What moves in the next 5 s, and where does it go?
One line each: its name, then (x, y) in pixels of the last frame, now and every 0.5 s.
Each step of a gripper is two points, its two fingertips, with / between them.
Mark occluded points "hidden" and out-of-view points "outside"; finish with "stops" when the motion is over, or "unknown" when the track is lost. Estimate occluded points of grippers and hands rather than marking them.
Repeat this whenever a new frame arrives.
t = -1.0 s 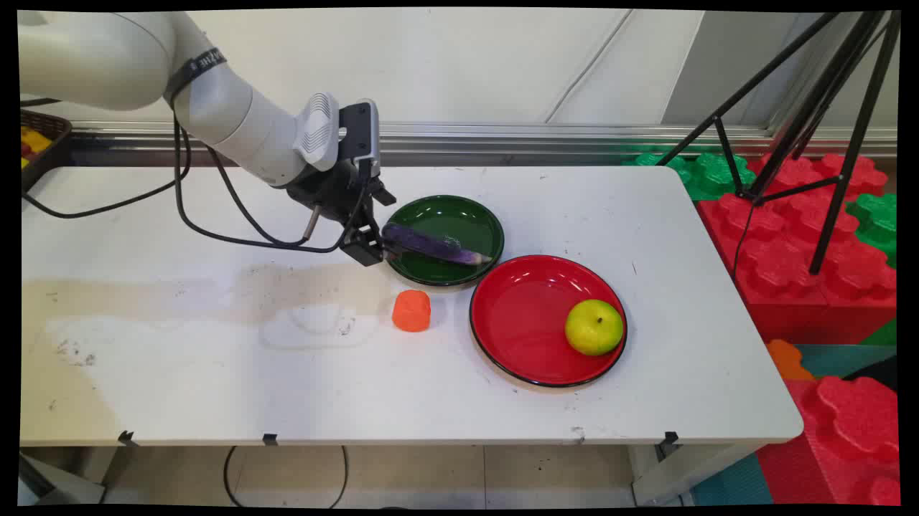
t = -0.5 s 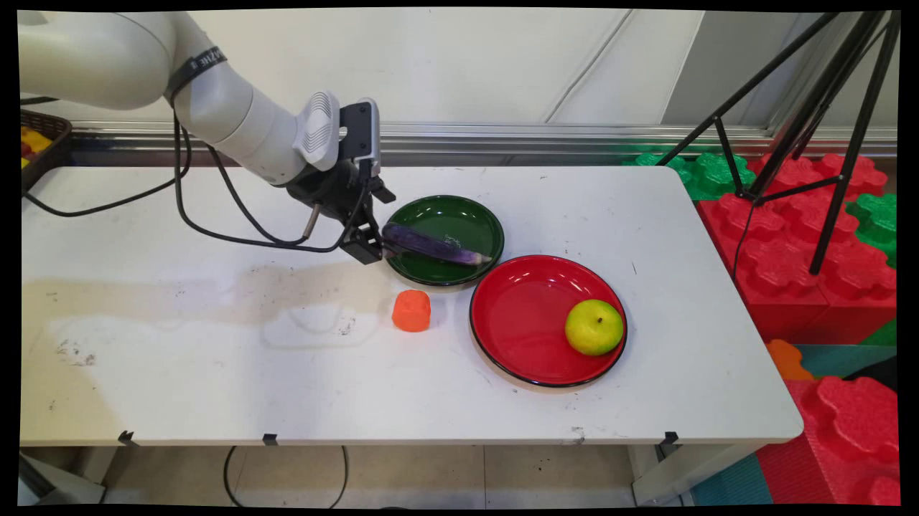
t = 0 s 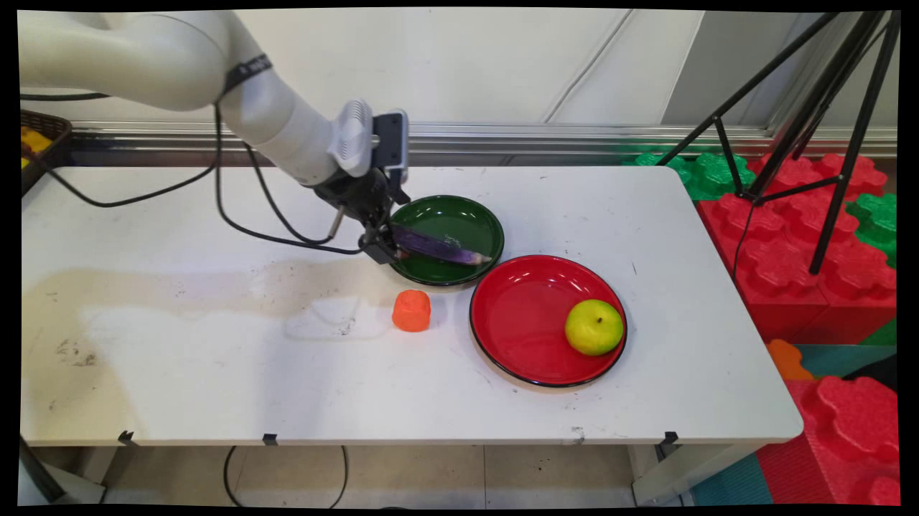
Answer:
purple eggplant: (434, 247) (434, 247) (434, 249) (434, 245) (435, 240) (433, 235) (399, 231) (350, 240) (327, 258) (335, 274) (343, 287)
black robot gripper: (401, 261)/(411, 221) (410, 268)/(420, 226) (421, 264)/(427, 238) (420, 258)/(426, 235) (418, 250)/(424, 231) (415, 243)/(420, 226) (380, 239)/(387, 220) (332, 247)/(341, 228) (310, 264)/(320, 245) (320, 281)/(332, 258) (327, 295)/(346, 265)

